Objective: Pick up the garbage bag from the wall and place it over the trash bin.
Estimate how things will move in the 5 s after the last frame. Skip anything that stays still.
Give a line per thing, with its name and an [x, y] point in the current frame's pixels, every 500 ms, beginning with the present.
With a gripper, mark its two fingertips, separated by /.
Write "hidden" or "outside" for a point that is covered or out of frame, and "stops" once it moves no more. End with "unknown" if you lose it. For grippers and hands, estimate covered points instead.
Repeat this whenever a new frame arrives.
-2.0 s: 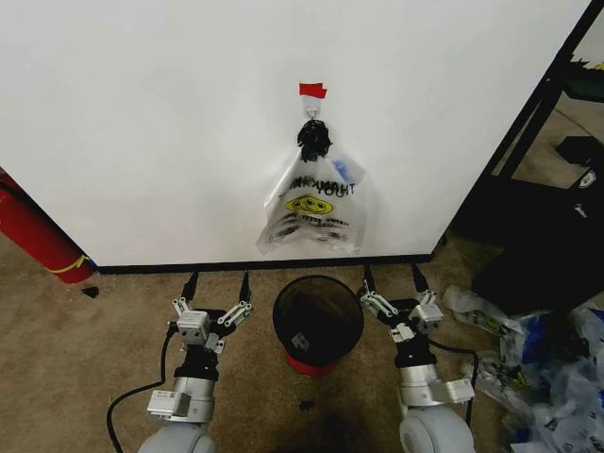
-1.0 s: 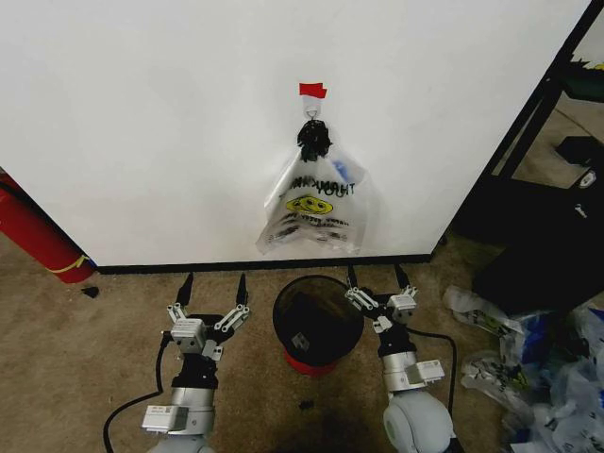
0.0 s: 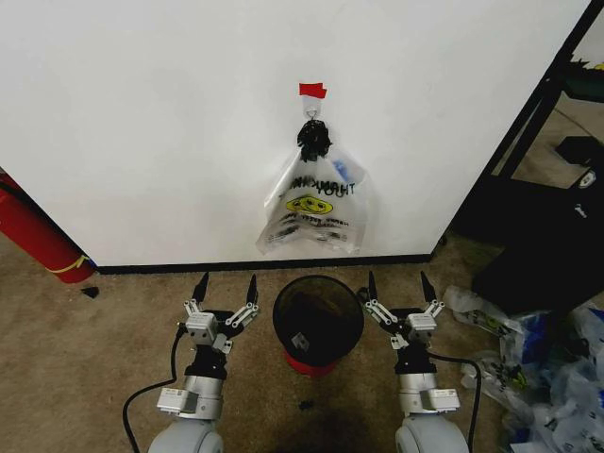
robot's left gripper: [209, 274]/[252, 276] [204, 271]/[248, 273] [205, 273]/[249, 274] [203, 272]/[247, 274] [200, 272]/[244, 273] [200, 282]/[247, 285] [207, 281]/[252, 285] [211, 284]/[256, 289] [207, 279]/[251, 281] [202, 284]/[248, 287] [201, 288]/[247, 290]
robot's right gripper: [418, 274]/[373, 276] [411, 276]/[368, 277] [413, 277]/[368, 279] [413, 280]/[368, 282] [416, 287]/[370, 288] [397, 247]/[364, 240] [363, 205]/[337, 199] [350, 179]/[332, 166] [328, 164]/[305, 155] [315, 159]/[293, 154] [319, 159]/[294, 153]

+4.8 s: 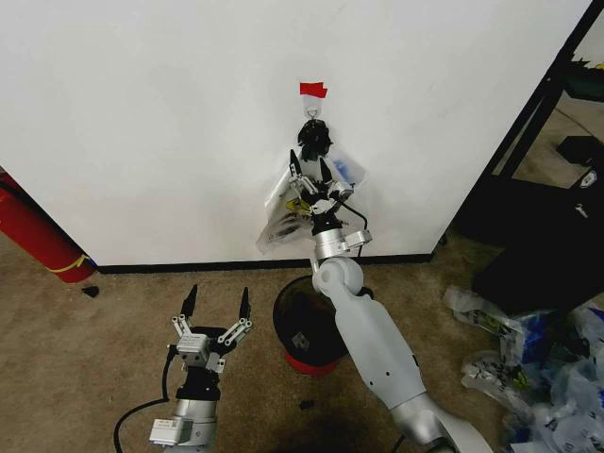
robot's right gripper: [319, 158]/[294, 153] [318, 158]/[297, 154] [317, 154]/[302, 151] [312, 154]/[307, 153] [309, 155]/[309, 155] [301, 172]/[301, 172] [316, 222]/[316, 222] [337, 256]/[337, 256] [317, 203]/[304, 204] [313, 178]/[300, 172] [309, 176]/[308, 175]

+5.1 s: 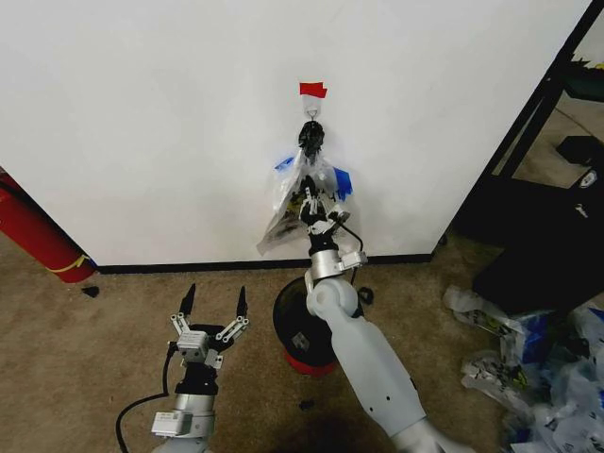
translucent plastic bag with blue handles: [311, 199] [317, 199] [332, 220] [338, 233] [339, 233] [332, 223] [321, 213] [319, 211] [319, 211] [320, 212] [330, 215]
robot's right gripper: [307, 180]/[307, 180] [326, 221]/[326, 221] [352, 273]/[352, 273] [359, 303]/[359, 303] [365, 307]/[365, 308] [395, 265]/[376, 275] [375, 233]/[339, 254] [330, 223]/[310, 252] [323, 222]/[309, 242] [325, 226]/[321, 231] [359, 227]/[359, 227]

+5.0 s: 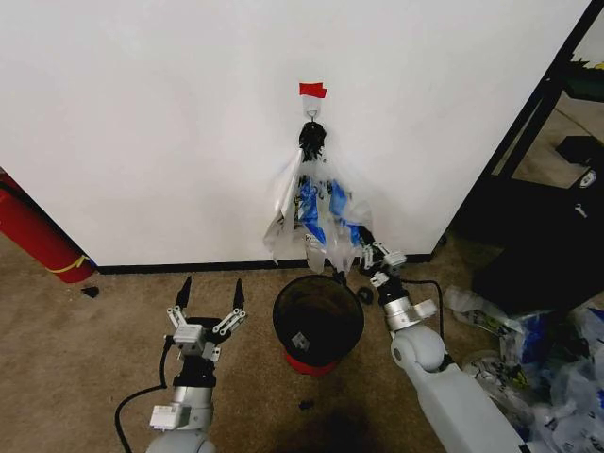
robot's left gripper: [191, 279]/[238, 280] [215, 256]/[258, 264] [271, 254]/[308, 261] [297, 247]/[330, 256] [302, 235]/[331, 237] [299, 233]/[327, 235] [308, 226]/[324, 226] [305, 229]/[305, 229] [295, 230]/[295, 230] [283, 226]/[297, 226] [287, 233]/[287, 233]
robot's right gripper: [359, 227]/[359, 227] [371, 226]/[371, 226] [387, 226]/[387, 226] [389, 236]/[389, 236] [387, 232]/[387, 232] [386, 231]/[386, 231] [385, 231]/[385, 231] [385, 230]/[385, 230] [383, 233]/[383, 233] stops

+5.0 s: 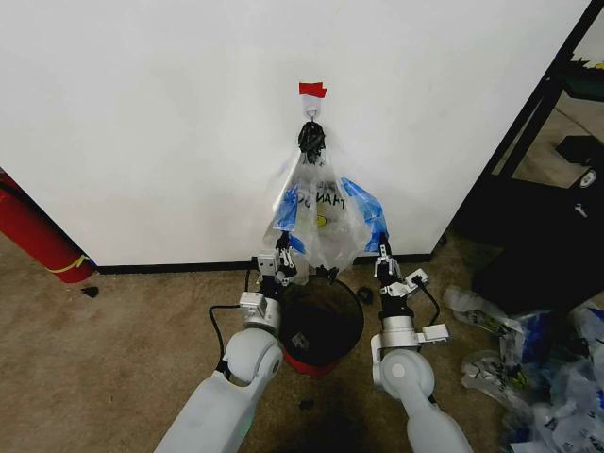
translucent plastic bag with blue handles: [328, 217] [326, 231] [323, 245] [324, 263] [324, 285] [324, 291] [324, 286] [328, 288] [328, 299] [326, 311] [322, 322]
robot's left gripper: [287, 233]/[287, 233] [276, 258]/[276, 258] [265, 261]/[265, 261] [262, 274]/[262, 274] [262, 289]/[262, 289] [272, 263]/[273, 263] [283, 260]/[283, 260] [292, 274]/[292, 274] [297, 282]/[297, 283] [271, 301]/[271, 301] [276, 315]/[277, 315]
robot's right gripper: [382, 236]/[382, 236] [379, 245]/[379, 245] [381, 266]/[381, 266] [399, 256]/[399, 256] [389, 273]/[389, 273] [389, 256]/[389, 256] [373, 264]/[373, 264] [370, 291]/[370, 291] [367, 315]/[367, 315] [381, 347]/[381, 347] [377, 363]/[377, 363]

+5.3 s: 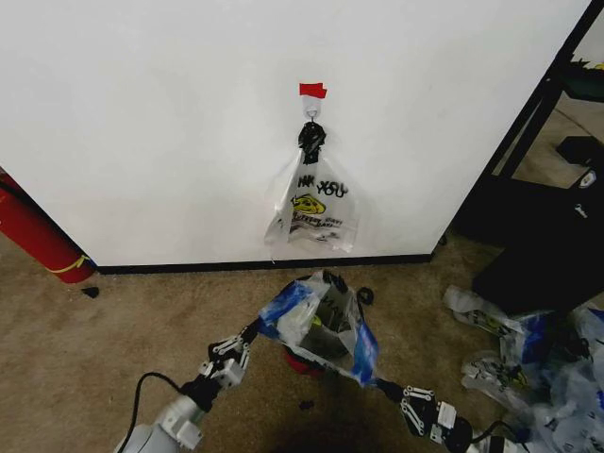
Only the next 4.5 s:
robot's left gripper: [261, 319]/[262, 320] [254, 342]/[254, 342] [256, 346]/[256, 346] [250, 350]/[250, 350] [250, 346]/[254, 352] [243, 338]/[253, 365] [221, 317]/[234, 359] [238, 257]/[270, 283] [252, 244]/[279, 264] [299, 252]/[320, 272]
robot's right gripper: [379, 381]/[379, 381] [388, 361]/[388, 361] [403, 326]/[403, 326] [398, 316]/[398, 316] [394, 316]/[387, 317] [415, 323]/[391, 336] [431, 301]/[404, 330] [465, 243]/[420, 257] [462, 235]/[415, 250] [478, 246]/[429, 260]

